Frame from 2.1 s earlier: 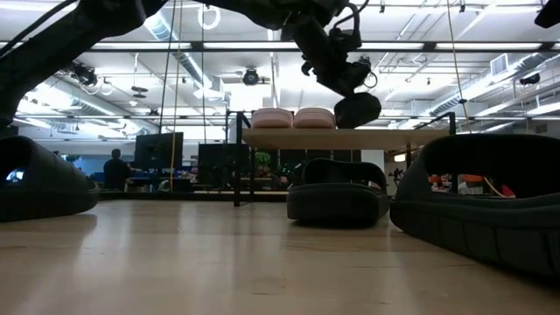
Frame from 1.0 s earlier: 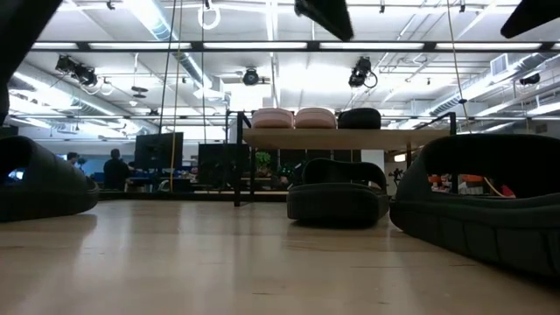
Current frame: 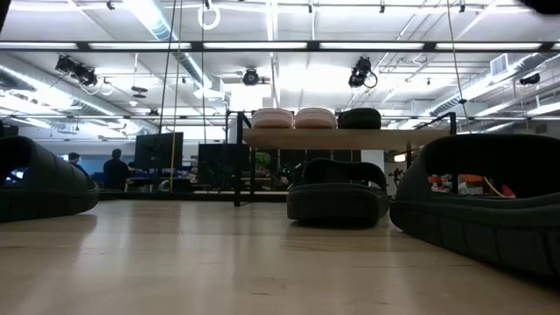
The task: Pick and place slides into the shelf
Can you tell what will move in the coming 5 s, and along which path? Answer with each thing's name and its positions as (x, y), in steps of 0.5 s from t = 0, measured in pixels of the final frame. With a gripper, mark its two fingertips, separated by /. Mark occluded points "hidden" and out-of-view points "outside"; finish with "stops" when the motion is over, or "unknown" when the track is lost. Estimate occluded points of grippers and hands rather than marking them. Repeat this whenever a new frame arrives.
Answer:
black slide sandal: (488, 204) (488, 204) (486, 196) (481, 178) (449, 81) (427, 43) (424, 75) (418, 87) (412, 99) (407, 113) (399, 117)
robot's left gripper: outside (255, 16)/(255, 16) (261, 27)/(261, 26) (264, 36)/(264, 36) (260, 35)/(260, 35) (260, 36)/(260, 36) (263, 45)/(263, 45) stops
robot's right gripper: outside (531, 99)/(501, 104) (495, 160)/(467, 155) (454, 172)/(451, 169) (427, 36)/(427, 35) (417, 26)/(417, 26) (403, 68)/(403, 68) (387, 94)/(387, 93) (405, 90)/(405, 89) (395, 109)/(395, 109) (381, 119)/(381, 119)

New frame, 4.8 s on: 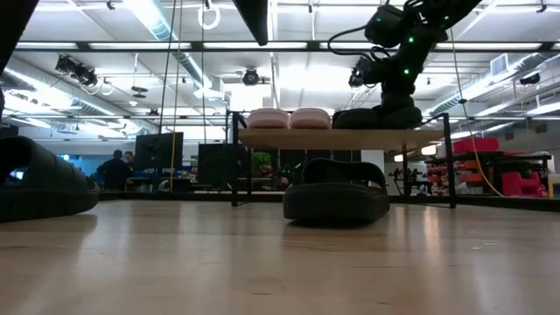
black slide sandal: (355, 119) (352, 119) (349, 119) (342, 117) (349, 117) stops
black slide sandal: (399, 117) (398, 117) (394, 118) (390, 118) (405, 115) (408, 108) (399, 112) (396, 116) (400, 115) stops
wooden shelf with black frame: (341, 151) (338, 150) (336, 150) (329, 149) (335, 149) stops
robot's right gripper: (382, 120)/(382, 119) (378, 123)/(378, 121) (374, 129)/(374, 124) (379, 136)/(378, 132) (392, 125)/(391, 123) (395, 110)/(396, 108) (384, 116)/(385, 113) (387, 122)/(386, 118) (395, 116)/(395, 114) (398, 106)/(398, 104) (409, 76)/(409, 78)

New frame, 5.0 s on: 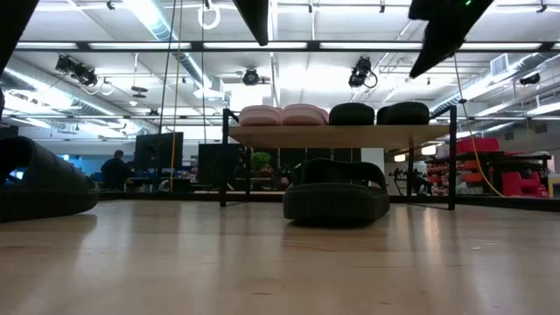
robot's left gripper: (264, 45)/(264, 45) (256, 34)/(256, 34) outside outside (70, 62)/(70, 62) (53, 130)/(47, 130) (250, 87)/(251, 85) (306, 141)/(311, 145) (312, 150)/(317, 154) (309, 153)/(315, 157) (312, 157)/(318, 161)
robot's right gripper: (409, 76)/(409, 78) (418, 54)/(418, 55) (412, 81)/(411, 81) (378, 71)/(378, 71) (383, 43)/(383, 44) (382, 51)/(380, 53) (379, 77)/(376, 82) (456, 108)/(451, 113) stops

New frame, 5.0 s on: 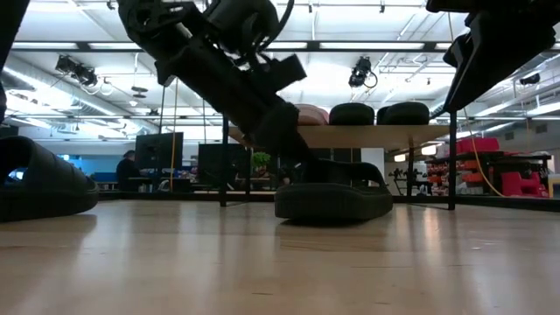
black slide sandal: (334, 192) (334, 191) (324, 188) (303, 173) (281, 165) (271, 180) (263, 190) (272, 192) stops
robot's left gripper: (312, 157)/(318, 161) (315, 165)/(322, 169) (315, 164)/(316, 164) (290, 145)/(291, 146) (272, 131)/(273, 131) (244, 167)/(246, 167) (242, 171)/(249, 172) (248, 170)/(263, 169) (273, 146)/(275, 145) (291, 180)/(292, 180) (290, 190)/(290, 190)
robot's right gripper: (455, 108)/(448, 112) (455, 108)/(448, 112) (455, 108)/(449, 112) (476, 101)/(469, 107) (500, 80)/(491, 90) (494, 73)/(486, 83) stops

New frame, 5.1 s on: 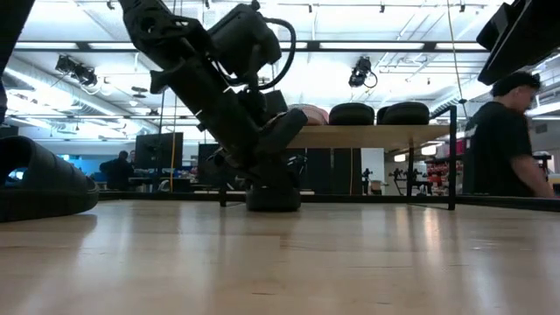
black slide sandal: (39, 182) (39, 182) (39, 182) (39, 182) (39, 182) (40, 179) (42, 176) (141, 167) (265, 157) (339, 157) (339, 169)
robot's left gripper: (290, 190)/(290, 190) (283, 194)/(284, 194) (272, 100)/(272, 100) (29, 97)/(28, 97) (15, 126)/outside (40, 138)/(20, 143) (41, 164)/(34, 170) (191, 19)/(191, 18) (329, 104)/(330, 104) (339, 162)/(343, 163) (344, 158)/(361, 163)

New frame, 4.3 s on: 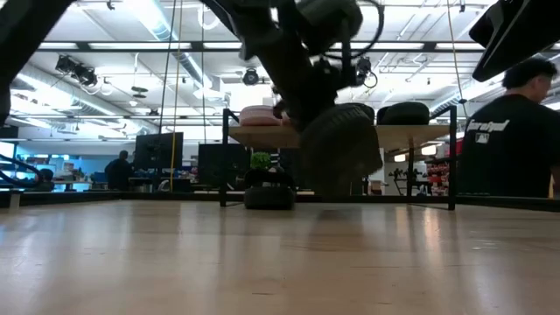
black slide sandal: (339, 151) (339, 164) (339, 177) (339, 190) (339, 190) (339, 190) (340, 190) (333, 190) (329, 190) stops
robot's left gripper: (338, 149)/(340, 150) (339, 160)/(350, 164) (356, 154)/(373, 159) (376, 140)/(385, 141) (355, 161)/(355, 161) (344, 193)/(345, 193) (352, 206)/(353, 206) (347, 200)/(347, 200) (339, 200)/(339, 200) (351, 189)/(351, 189) (357, 171)/(358, 171)
robot's right gripper: (490, 72)/(479, 80) (490, 72)/(479, 79) (489, 68)/(477, 76) (460, 72)/(455, 78) (410, 150)/(411, 150) (400, 182)/(400, 182) (377, 187)/(377, 187) (356, 182)/(356, 182) (357, 180)/(357, 180) (362, 174)/(362, 174) (374, 185)/(374, 185)

